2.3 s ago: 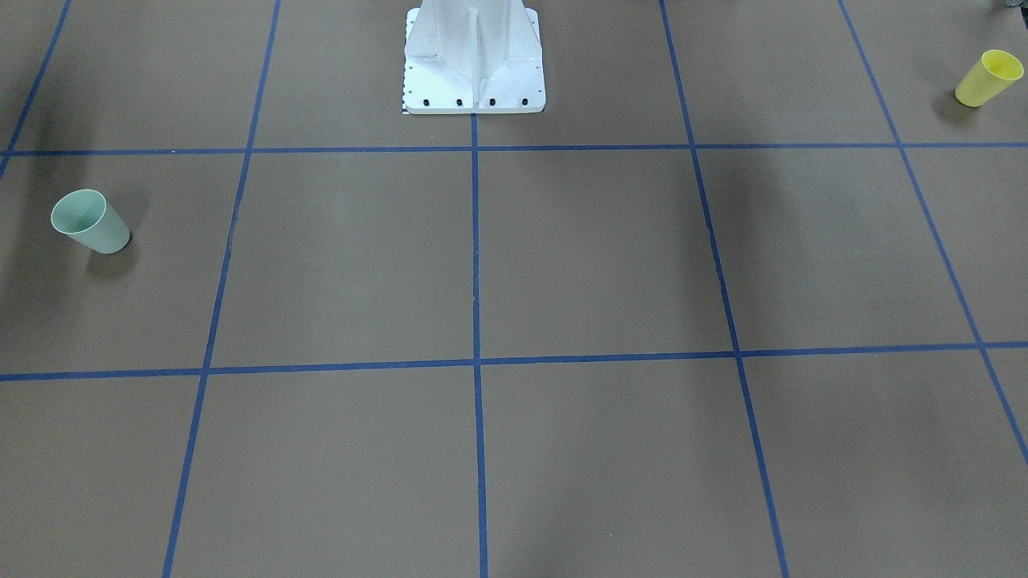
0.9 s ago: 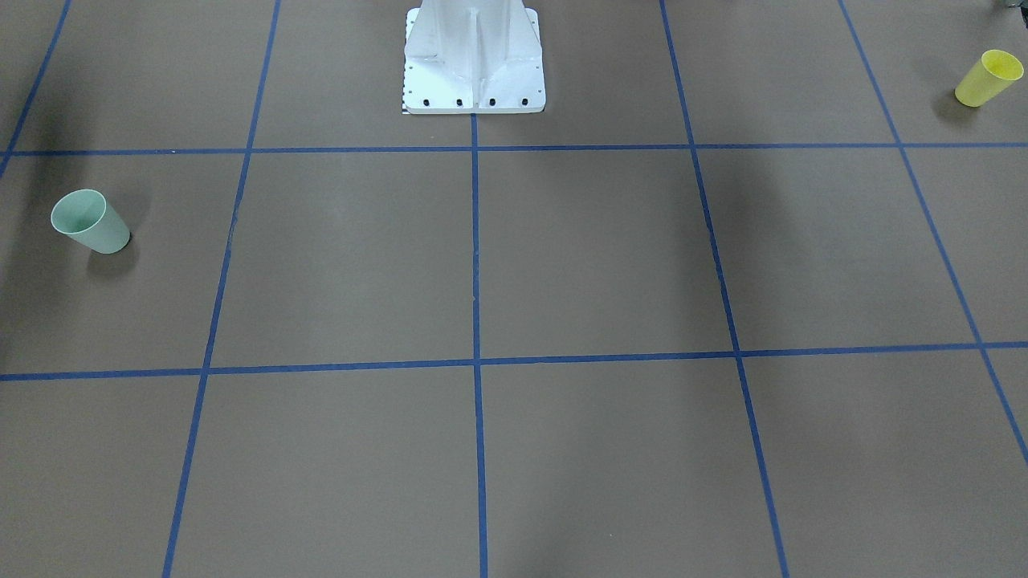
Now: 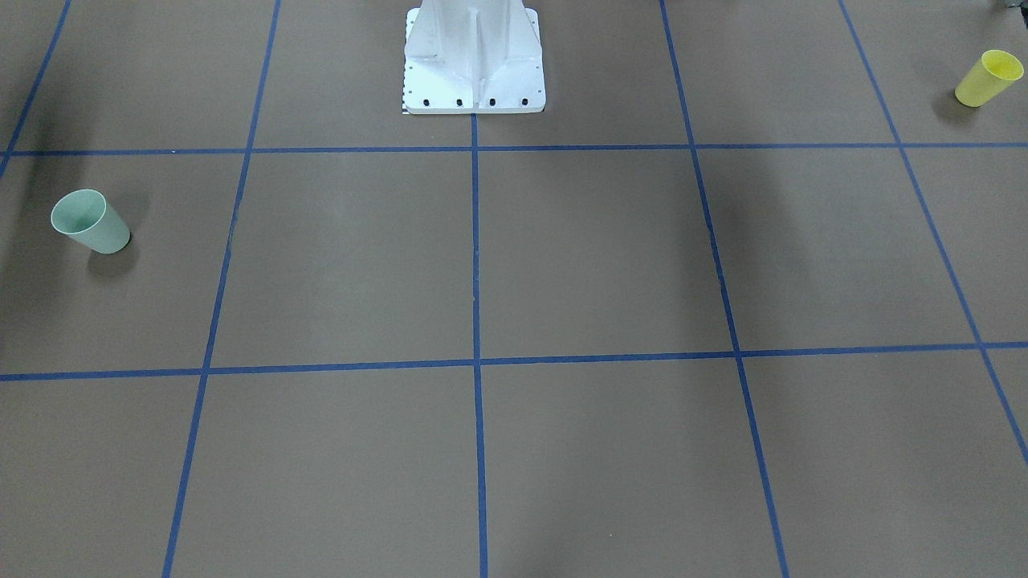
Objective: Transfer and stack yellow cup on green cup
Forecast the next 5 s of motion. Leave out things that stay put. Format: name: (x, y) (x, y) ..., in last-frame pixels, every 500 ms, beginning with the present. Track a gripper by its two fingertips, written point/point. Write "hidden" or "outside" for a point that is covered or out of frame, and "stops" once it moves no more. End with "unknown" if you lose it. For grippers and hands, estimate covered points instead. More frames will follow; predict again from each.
robot's left gripper: outside outside outside outside outside outside outside outside (1001, 76)/outside (978, 85)/(1023, 111) (980, 87)/(1022, 112)

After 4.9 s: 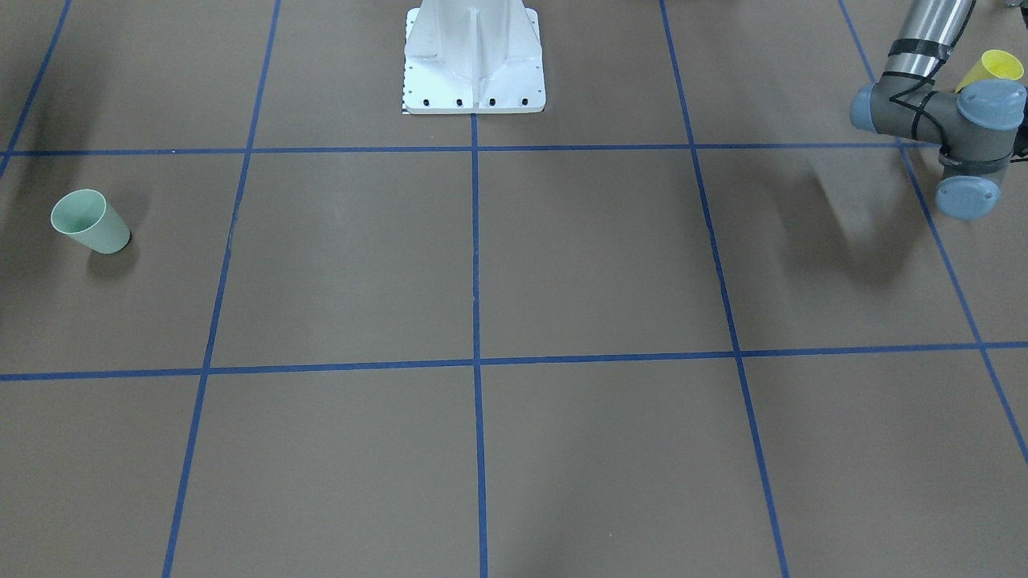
robot's left gripper: (979, 90)/(1021, 115) (975, 81)/(1017, 103) (970, 73)/(1011, 92) (974, 63)/(1016, 80) (971, 64)/(1012, 82) (975, 62)/(1011, 77) (986, 57)/(1015, 72) outside outside outside outside

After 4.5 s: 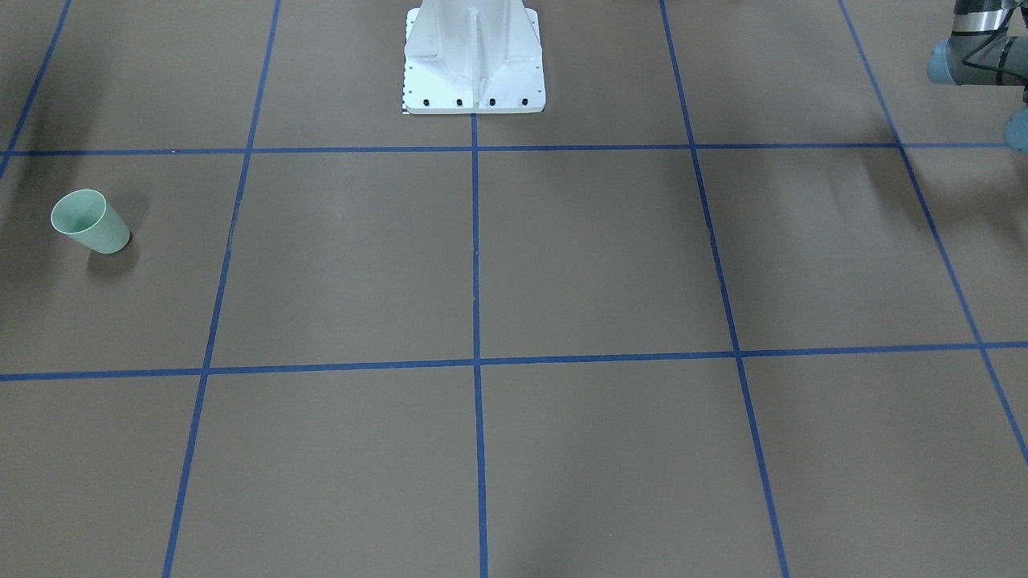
yellow cup: hidden hidden hidden hidden hidden hidden hidden (828, 182) (639, 152) (551, 155) (522, 178)
robot's left gripper: outside outside outside outside outside outside (958, 249)/(916, 207) (827, 228)/(803, 183) (614, 191)/(608, 149) (510, 177)/(505, 135) (477, 210)/(469, 167)
robot's right gripper: outside outside outside outside outside outside outside outside (19, 189)/outside (165, 188)/(107, 227) (347, 168)/(286, 202)

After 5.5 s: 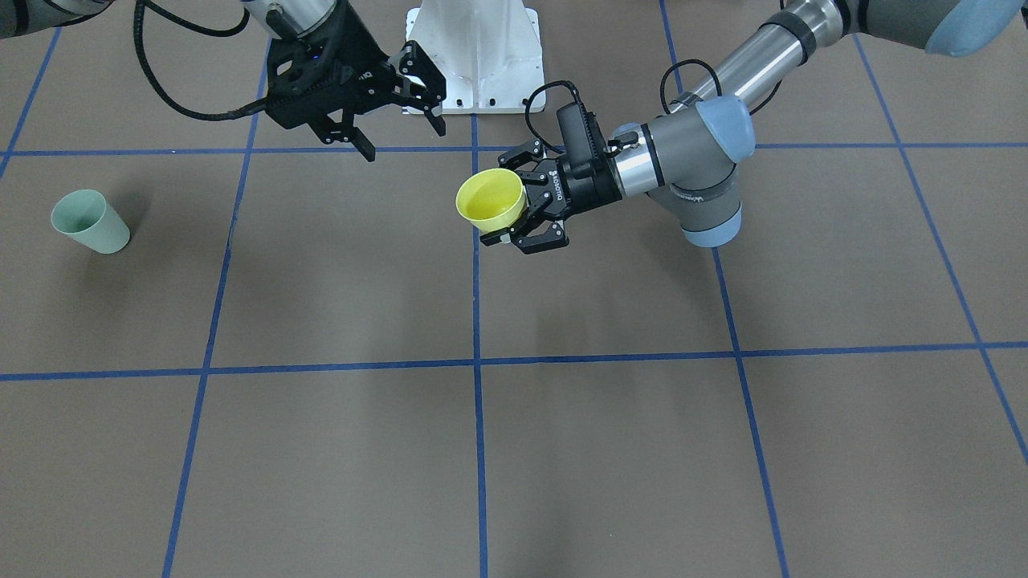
yellow cup: (491, 202) (494, 190) (493, 180) (490, 171) (486, 162) (484, 157) (484, 157) (485, 157) (485, 154) stops
robot's left gripper: (484, 239)/(476, 196) (483, 231)/(475, 189) (488, 213)/(483, 171) (480, 194)/(476, 153) (476, 190)/(473, 151) (471, 187)/(469, 148) (472, 189)/(470, 149) (473, 189)/(470, 150) (473, 190)/(471, 150) (473, 187)/(471, 148) (469, 181)/(468, 133)
robot's right gripper: (439, 132)/(374, 157) (466, 133)/(402, 156) (466, 136)/(402, 159) (477, 145)/(413, 167) (485, 153)/(421, 172) (487, 154)/(424, 173) (488, 150)/(425, 169) (491, 149)/(430, 167) (486, 155)/(440, 168) (473, 157)/(462, 161) (457, 162)/(449, 164)

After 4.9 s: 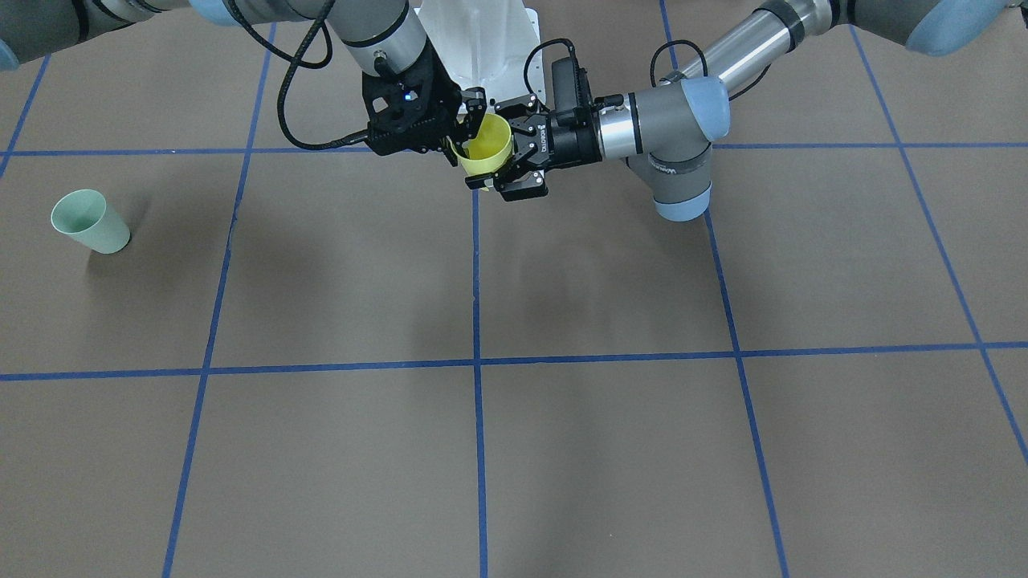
yellow cup: (483, 149) (468, 150) (453, 151) (441, 156) (401, 182) (330, 230) (257, 253) (182, 259) (107, 266) (53, 243) (22, 217)
robot's left gripper: (469, 182)/(467, 139) (468, 179)/(468, 127) (466, 179)/(465, 127) (468, 193)/(462, 140) (476, 209)/(466, 155) (481, 221)/(466, 166) (527, 295)/(497, 241) (638, 391)/(587, 344) (828, 439)/(759, 398) (1021, 410)/(940, 377) outside
robot's right gripper: (466, 158)/(454, 162) (441, 169)/(438, 170) (430, 166)/(426, 167) (415, 159)/(412, 160) (391, 177)/(388, 178) (318, 224)/(315, 225) (203, 271)/(200, 271) (123, 279)/(119, 280) (64, 273)/(60, 273) (6, 253)/(1, 254) outside

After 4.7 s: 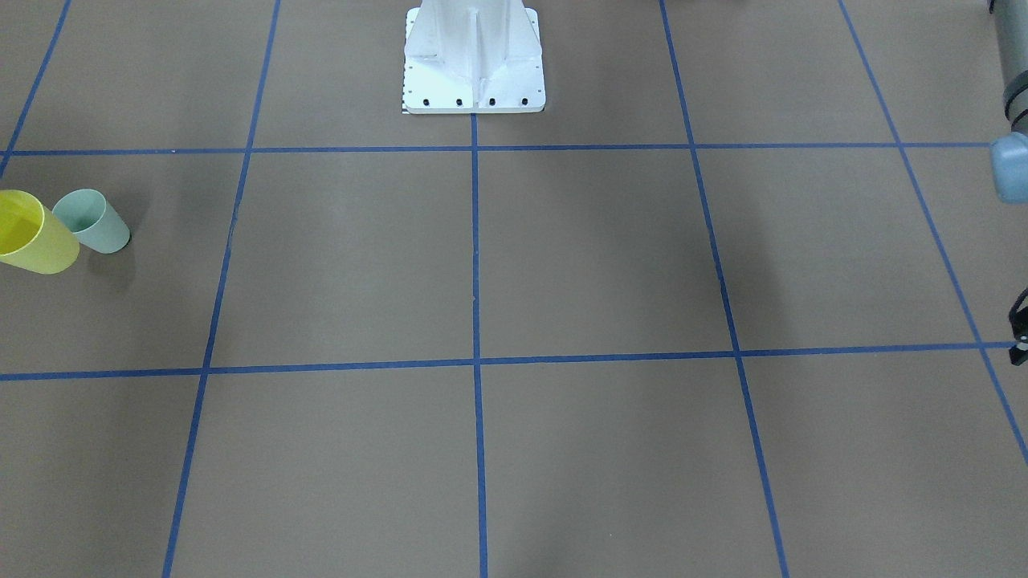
yellow cup: (29, 231) (17, 205) (5, 179) (23, 184) (38, 189) (45, 190) (50, 190) (54, 191) (70, 205) (80, 214) (80, 214)
robot's left gripper: outside/(1015, 360) outside outside outside stops
robot's right gripper: outside outside outside outside outside (6, 195)/(2, 196) (12, 195)/(9, 196) (16, 197)/(13, 198) (27, 195)/(3, 202) (31, 197)/outside outside

